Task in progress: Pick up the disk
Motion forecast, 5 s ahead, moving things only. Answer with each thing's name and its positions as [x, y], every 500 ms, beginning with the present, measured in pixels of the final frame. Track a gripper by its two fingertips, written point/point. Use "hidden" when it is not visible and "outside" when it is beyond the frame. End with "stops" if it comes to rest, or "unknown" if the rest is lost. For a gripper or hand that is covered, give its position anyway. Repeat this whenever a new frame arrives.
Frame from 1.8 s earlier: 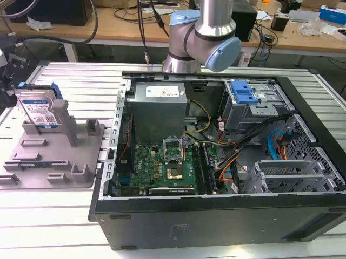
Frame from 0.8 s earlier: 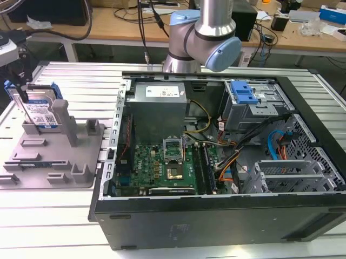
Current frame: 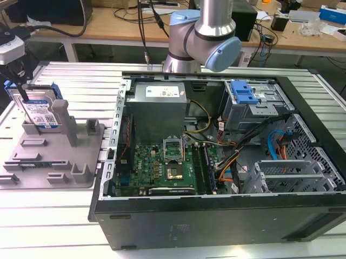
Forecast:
black robot gripper: [27, 101]/[13, 101] [26, 100]/[11, 103] [26, 99]/[9, 105] [25, 99]/[7, 107] [25, 98]/[5, 109] [24, 98]/[6, 110] [24, 97]/[6, 112] [23, 97]/[6, 113] [23, 97]/[6, 114] [25, 91]/[10, 108] [27, 88]/[13, 104]

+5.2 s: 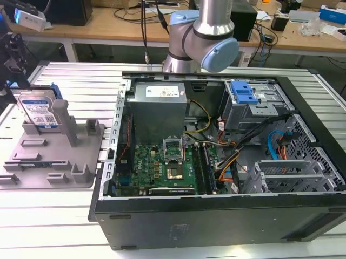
black robot gripper: [28, 87]/[15, 103] [28, 82]/[17, 95] [27, 78]/[18, 90] [24, 76]/[15, 88] [20, 76]/[11, 88] [20, 77]/[11, 90] [20, 79]/[12, 91] [21, 79]/[13, 92] [21, 80]/[14, 92] [22, 81]/[15, 93] [23, 82]/[16, 95]

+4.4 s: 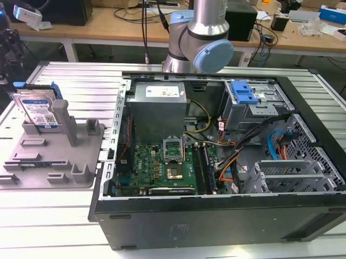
black robot gripper: [22, 80]/[15, 93] [23, 82]/[16, 94] [24, 84]/[17, 96] [25, 85]/[18, 98] [27, 87]/[19, 99] [28, 88]/[21, 101] [29, 90]/[22, 102] [29, 90]/[22, 103] [29, 91]/[22, 103] [28, 92]/[23, 103] [27, 95]/[23, 102]

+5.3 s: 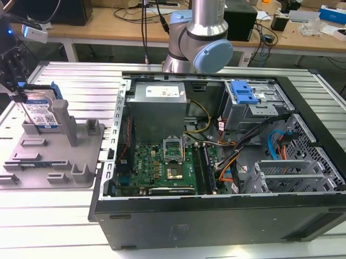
hard drive in blue caddy: [41, 109] [41, 109] [41, 109] [41, 109] [41, 109] [41, 109] [40, 107] [39, 105] [37, 101] [34, 94] [30, 86]
black robot gripper: [27, 96]/[24, 102] [27, 96]/[24, 102] [27, 96]/[24, 102] [27, 96]/[24, 102] [27, 96]/[24, 102] [27, 97]/[24, 103] [25, 94]/[23, 100] [24, 92]/[21, 98] [21, 87]/[19, 93] [17, 79]/[14, 85] [11, 68]/[9, 75]

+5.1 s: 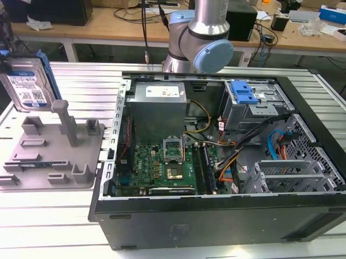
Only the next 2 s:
hard drive in blue caddy: [29, 84] [21, 67] [15, 53] [10, 45] [9, 42]
black robot gripper: [10, 66]/[8, 73] [2, 46]/[1, 53] outside outside outside

